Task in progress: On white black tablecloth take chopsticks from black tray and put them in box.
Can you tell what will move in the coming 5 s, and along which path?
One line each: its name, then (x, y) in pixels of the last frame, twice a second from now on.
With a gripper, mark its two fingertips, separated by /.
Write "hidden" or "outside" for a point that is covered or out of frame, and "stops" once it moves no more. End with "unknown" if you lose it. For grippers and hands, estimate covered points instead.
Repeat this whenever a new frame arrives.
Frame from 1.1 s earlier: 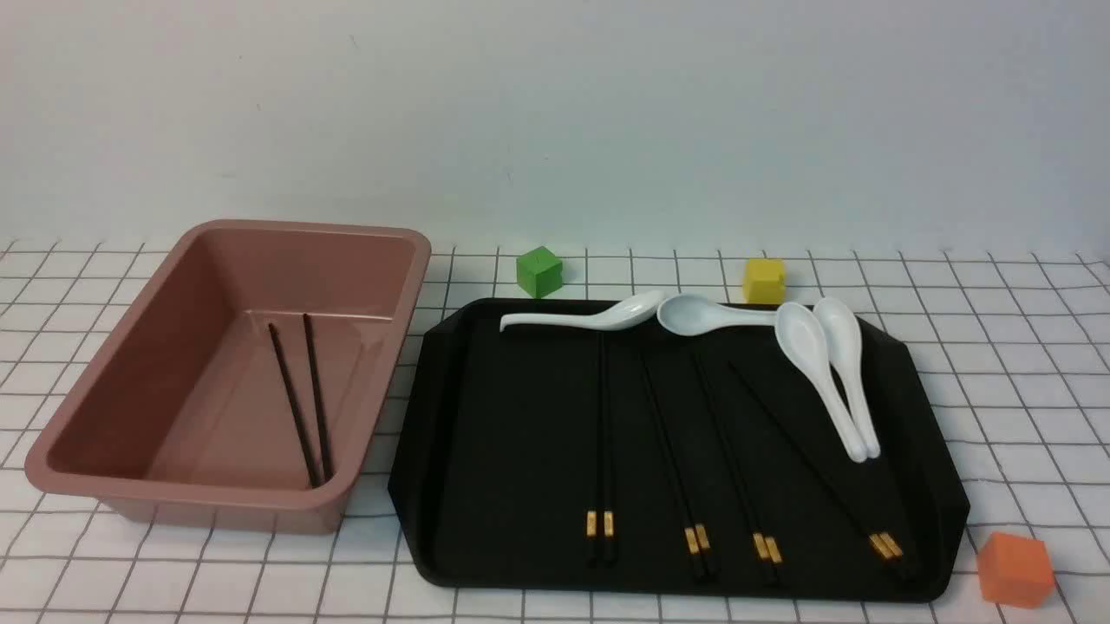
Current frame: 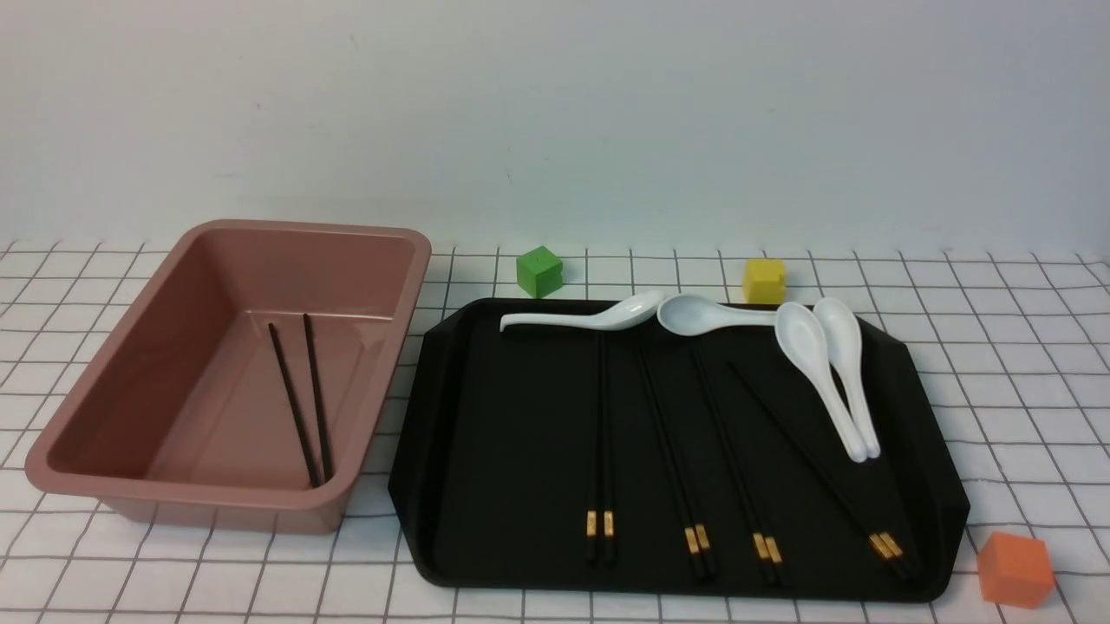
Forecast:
pair of black gold-banded chopsticks: (602, 449) (602, 449) (602, 449) (602, 449) (602, 449) (598, 437) (567, 344) (420, 373) (283, 406) stops
black gold-banded chopstick: (678, 463) (678, 463) (678, 463) (678, 463) (678, 463) (682, 463) (708, 461) stops
robot's left gripper: outside outside (62, 544)/(62, 544) (357, 540)/(357, 540) (569, 487)/(605, 489) (596, 482)/(646, 491) (580, 387)/(600, 389) (319, 381)/(339, 380) (299, 389)/(343, 384) (204, 462)/(204, 462) (176, 451)/(176, 451)

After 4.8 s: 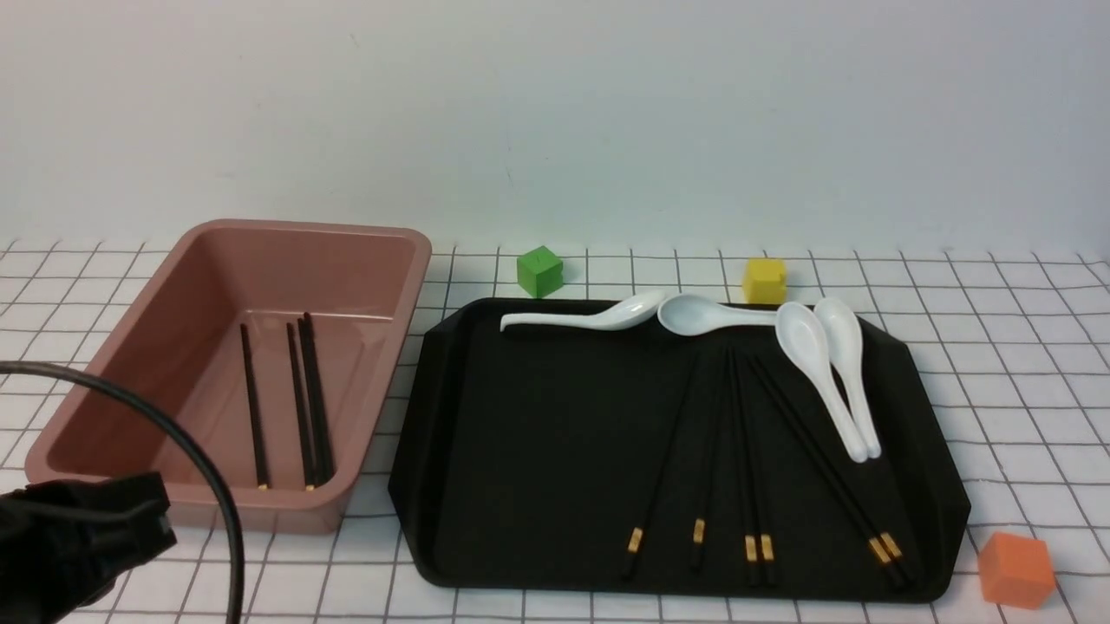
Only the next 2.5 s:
robot's left gripper: (176, 454)/(176, 454) (176, 451)/(176, 451) (38, 540)/(38, 540) outside stops

